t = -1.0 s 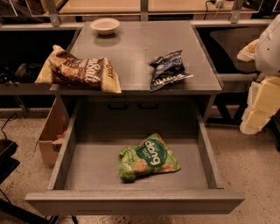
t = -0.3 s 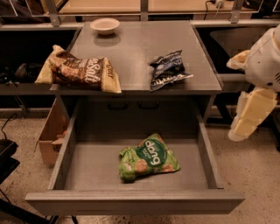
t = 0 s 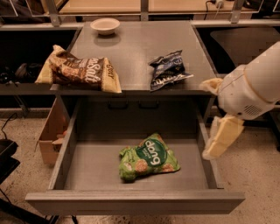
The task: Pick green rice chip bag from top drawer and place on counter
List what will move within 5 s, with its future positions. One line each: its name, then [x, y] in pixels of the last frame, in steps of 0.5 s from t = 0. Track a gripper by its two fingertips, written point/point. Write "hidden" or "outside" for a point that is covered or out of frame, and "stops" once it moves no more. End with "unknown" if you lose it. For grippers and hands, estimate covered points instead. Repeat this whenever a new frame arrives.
green rice chip bag: [149, 158] [149, 158] [149, 158] [149, 158] [149, 158] [150, 158] [154, 149] [161, 135] [167, 121] [184, 94] [200, 68]
robot gripper with yellow fingers: [208, 157]/[201, 86] [175, 161]/[169, 96] [164, 161]/[157, 98] [149, 170]/[140, 113] [136, 179]/[128, 128] [133, 177]/[126, 142] [137, 166]/[130, 138] [144, 149]/[138, 126] [151, 133]/[145, 113] [168, 103]/[162, 83] [184, 73]/[179, 53]

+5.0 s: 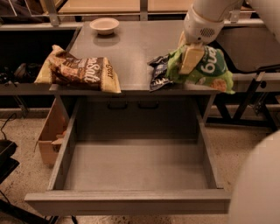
green rice chip bag: [200, 68] [197, 52] [194, 35] [186, 30] [177, 12] [166, 1] [161, 12] [159, 22] [159, 22] [157, 27] [153, 41]
robot gripper with yellow fingers: [184, 73]/[179, 53] [181, 56]/[177, 37] [178, 40]/[175, 21] [172, 35]/[170, 17] [164, 17]/[162, 1] [153, 5]/[152, 0] [147, 16]/[147, 6] [145, 27]/[145, 12] [145, 27]/[145, 12] [145, 30]/[144, 10] [144, 40]/[143, 8]

